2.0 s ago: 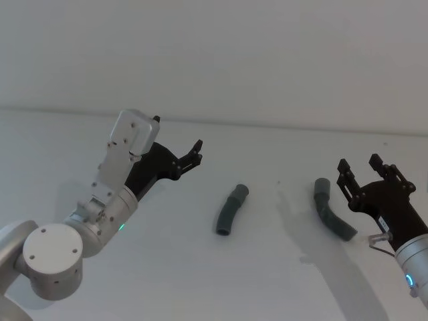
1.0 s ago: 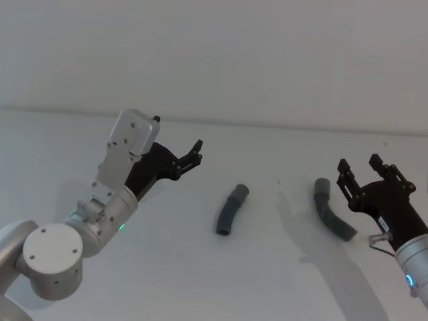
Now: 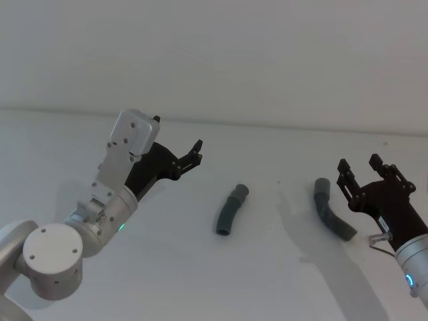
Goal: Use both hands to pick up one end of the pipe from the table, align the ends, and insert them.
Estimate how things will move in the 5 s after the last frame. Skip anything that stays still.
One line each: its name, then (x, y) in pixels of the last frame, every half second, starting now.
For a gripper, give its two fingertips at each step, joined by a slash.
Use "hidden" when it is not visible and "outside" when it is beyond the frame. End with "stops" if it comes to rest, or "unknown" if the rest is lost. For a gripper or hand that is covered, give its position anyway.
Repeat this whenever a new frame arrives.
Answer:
left gripper: (157, 118)/(200, 141) (157, 118)/(200, 141) (157, 118)/(200, 141) (157, 118)/(200, 141) (157, 118)/(200, 141) (157, 118)/(200, 141) (157, 118)/(200, 141) (157, 118)/(200, 141) (167, 124)/(208, 147) (183, 136)/(222, 157) (199, 147)/(235, 167)
right gripper: (343, 160)/(374, 156) (343, 160)/(374, 156) (343, 160)/(374, 156) (341, 161)/(377, 155) (345, 161)/(373, 156) (352, 160)/(367, 158) (349, 161)/(371, 157) (339, 162)/(380, 156) (330, 167)/(378, 159) (323, 174)/(369, 165) (315, 181)/(360, 171)

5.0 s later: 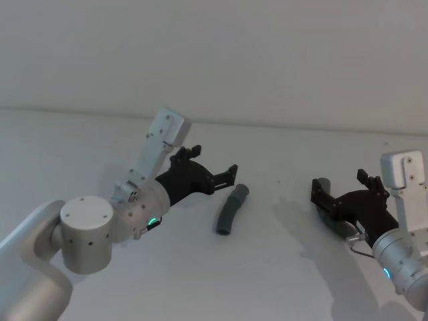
left gripper: (199, 147)/(235, 167) (210, 161)/(245, 182) (218, 171)/(251, 194) (219, 174)/(251, 200) (219, 179)/(250, 204) (219, 188)/(250, 212) (218, 192)/(249, 216) (217, 193)/(248, 217) (218, 193)/(246, 216) (218, 193)/(245, 214) (220, 194)/(243, 213)
right gripper: (315, 181)/(360, 171) (312, 189)/(356, 178) (310, 196)/(353, 185) (309, 203)/(351, 191) (308, 208)/(349, 196) (309, 208)/(350, 197) (311, 210)/(349, 199) (318, 208)/(342, 202) (323, 209)/(339, 203) (326, 209)/(336, 205) (326, 209)/(336, 205)

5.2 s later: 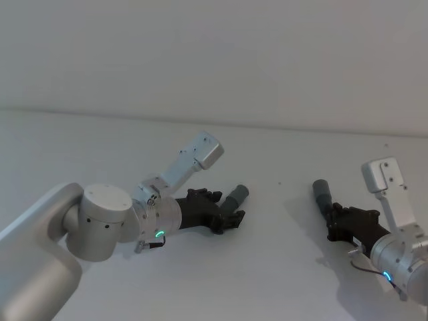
gray pipe with white connector: (230, 207) (230, 207) (229, 207) (230, 207) (231, 207) (231, 207) (226, 198) (223, 183) (225, 172) (227, 165) (227, 153)
curved gray corrugated pipe: (332, 213) (332, 213) (332, 213) (332, 213) (332, 213) (332, 212) (339, 204) (354, 186) (359, 174) (356, 171) (353, 174)
left gripper: (220, 194)/(243, 213) (222, 195)/(242, 212) (224, 197)/(241, 211) (225, 198)/(239, 210) (226, 199)/(238, 209) (226, 199)/(238, 209) (223, 191)/(234, 202) (224, 174)/(232, 188) (228, 163)/(233, 180) (232, 157)/(233, 175) (234, 144)/(233, 160)
right gripper: (326, 209)/(336, 205) (326, 209)/(336, 205) (326, 209)/(336, 205) (326, 209)/(336, 205) (326, 209)/(336, 205) (327, 209)/(337, 204) (333, 201)/(343, 196) (348, 184)/(358, 179) (353, 175)/(362, 169) (349, 175)/(357, 167) (348, 179)/(355, 171)

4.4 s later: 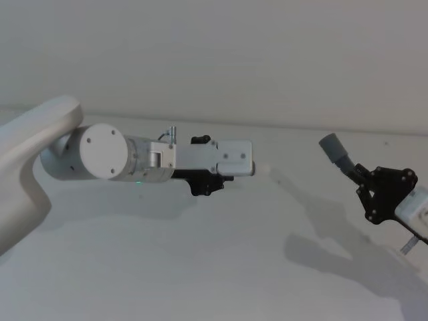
gray pipe with white connector: (227, 168) (227, 155) (228, 142) (228, 130) (236, 120) (243, 124) (252, 126) (256, 126) stops
curved gray corrugated pipe: (356, 170) (354, 173) (351, 177) (348, 181) (347, 180) (348, 174) (348, 175) (348, 167) (347, 159) (346, 153) (347, 148)
left gripper: (231, 159)/(233, 178) (233, 146)/(233, 163) (235, 133)/(233, 148) (237, 120)/(233, 132) (244, 110)/(239, 123) (252, 116)/(246, 129) (261, 118)/(255, 131) (265, 118)/(259, 132) stops
right gripper: (350, 174)/(358, 166) (348, 178)/(355, 170) (346, 183)/(352, 174) (344, 187)/(350, 178) (343, 187)/(348, 178) (344, 181)/(349, 171) (345, 183)/(350, 172) (346, 176)/(351, 165) (345, 168)/(350, 156) (344, 163)/(349, 149) (344, 159)/(350, 145)

